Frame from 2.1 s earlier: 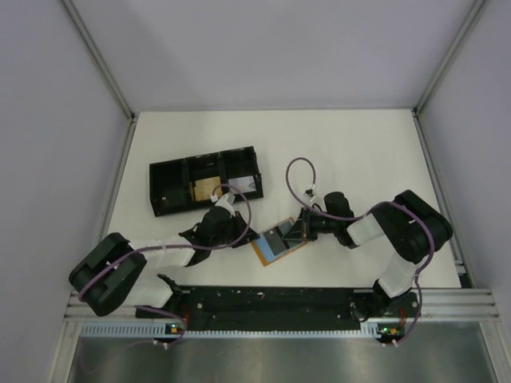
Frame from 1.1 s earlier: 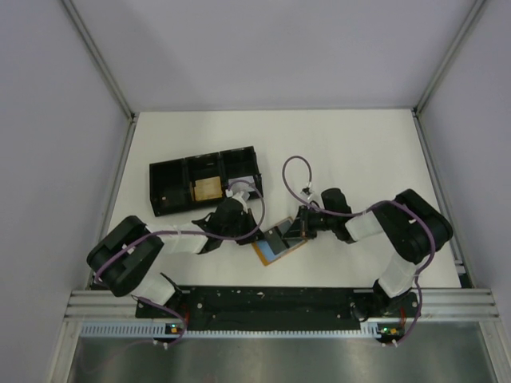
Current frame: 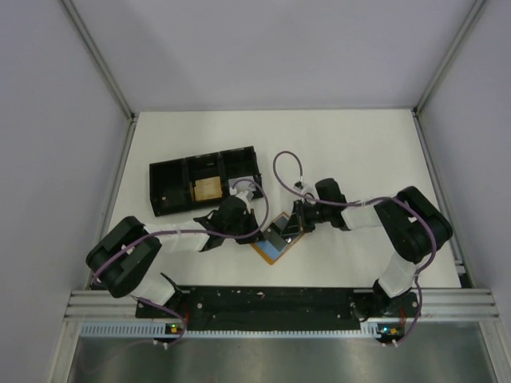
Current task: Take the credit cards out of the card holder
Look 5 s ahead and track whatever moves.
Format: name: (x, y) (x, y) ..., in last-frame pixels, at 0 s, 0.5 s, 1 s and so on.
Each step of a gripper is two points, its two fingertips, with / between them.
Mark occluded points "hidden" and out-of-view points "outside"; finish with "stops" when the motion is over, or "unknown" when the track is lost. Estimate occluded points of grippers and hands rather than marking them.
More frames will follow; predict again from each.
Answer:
black credit card: (276, 237) (284, 227) (289, 216) (289, 215) (286, 223) (267, 212) (234, 191) hidden hidden (171, 192) (173, 196)
robot's left gripper: (265, 239)/(265, 239) (264, 239)/(264, 239) (255, 235)/(263, 235) (262, 199)/(276, 216) (274, 202)/(280, 220) (277, 217)/(277, 217) (215, 188)/(215, 188) (160, 181)/(160, 181) (170, 178)/(170, 178) (172, 182)/(176, 181) (151, 169)/(169, 161)
robot's right gripper: (281, 233)/(281, 233) (288, 225)/(288, 225) (295, 213)/(295, 213) (293, 211)/(293, 211) (288, 220)/(288, 220) (288, 221)/(289, 216) (288, 223)/(299, 204) stops

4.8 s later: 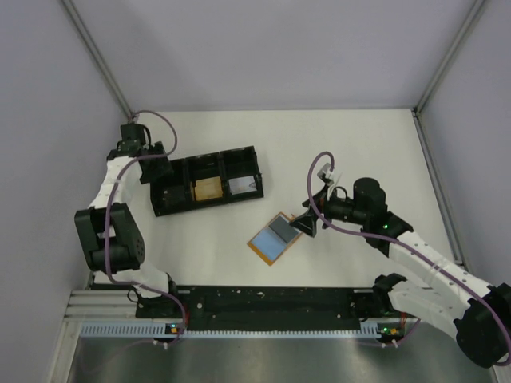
black credit card: (283, 230) (283, 230) (283, 230) (283, 230) (283, 230) (283, 230) (281, 229) (276, 231) (272, 234) (269, 239) (267, 243)
robot's left gripper: (156, 179)/(171, 173) (205, 175)/(223, 173) (257, 225)/(267, 226) (261, 242)/(264, 242) (261, 244)/(263, 244) (261, 244)/(263, 244) (261, 244)/(263, 244) (260, 244)/(262, 244) (256, 244)/(257, 244) (252, 242)/(253, 242) (253, 237)/(256, 237)
robot's right gripper: (289, 222)/(302, 205) (289, 227)/(304, 215) (288, 231)/(301, 224) (289, 233)/(299, 230) (290, 233)/(300, 229) (289, 233)/(298, 230) (287, 234)/(291, 232) (281, 234)/(285, 232) (276, 241)/(281, 237) (283, 226)/(292, 221) (272, 231)/(278, 227)

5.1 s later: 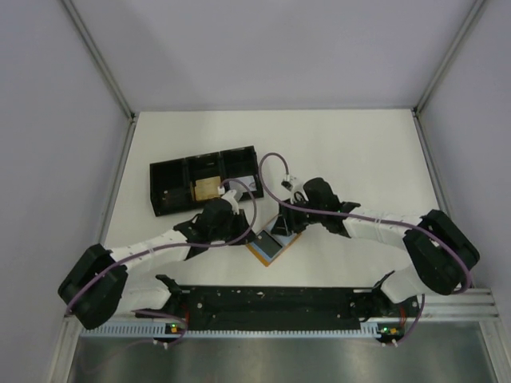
black credit card: (267, 243) (268, 244) (270, 243) (271, 242) (273, 241) (274, 241) (275, 241) (279, 236) (288, 219) (286, 226) (285, 233)
robot's left gripper: (255, 238)/(257, 238) (256, 245)/(256, 245) (258, 246)/(258, 246) (258, 246)/(258, 246) (258, 246)/(258, 246) (267, 238)/(267, 238) (266, 246)/(266, 246) (266, 246)/(266, 246) (255, 237)/(266, 238) (257, 203)/(271, 219) (275, 219)/(279, 233)
robot's right gripper: (271, 232)/(277, 229) (269, 239)/(274, 237) (270, 238)/(271, 238) (272, 237)/(272, 237) (278, 235)/(278, 235) (278, 235)/(278, 235) (277, 237)/(278, 237) (284, 231)/(284, 231) (292, 212)/(292, 212) (286, 224)/(286, 224) (285, 231)/(285, 231)

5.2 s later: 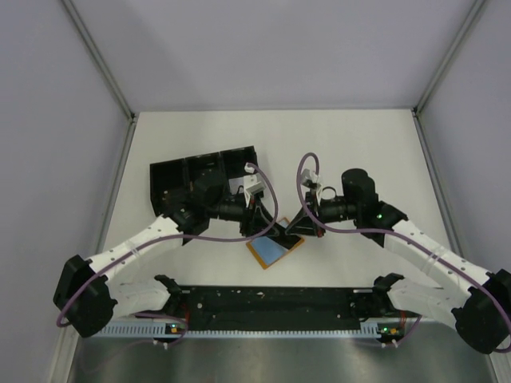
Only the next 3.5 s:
black credit card: (285, 236) (244, 218) (202, 200) (161, 182) (166, 188) (173, 195) stops
robot's left gripper: (278, 226)/(279, 232) (264, 214)/(264, 214) (181, 188)/(181, 188) (159, 178)/(159, 178) (173, 182)/(173, 182) (157, 186)/(175, 177) (159, 173)/(187, 169) (134, 192)/(167, 188)
robot's right gripper: (284, 231)/(284, 231) (284, 230)/(288, 217) (288, 226)/(301, 208) (292, 224)/(306, 207) (291, 223)/(306, 205) (292, 222)/(307, 205) (313, 201)/(339, 195) (364, 180)/(395, 187)

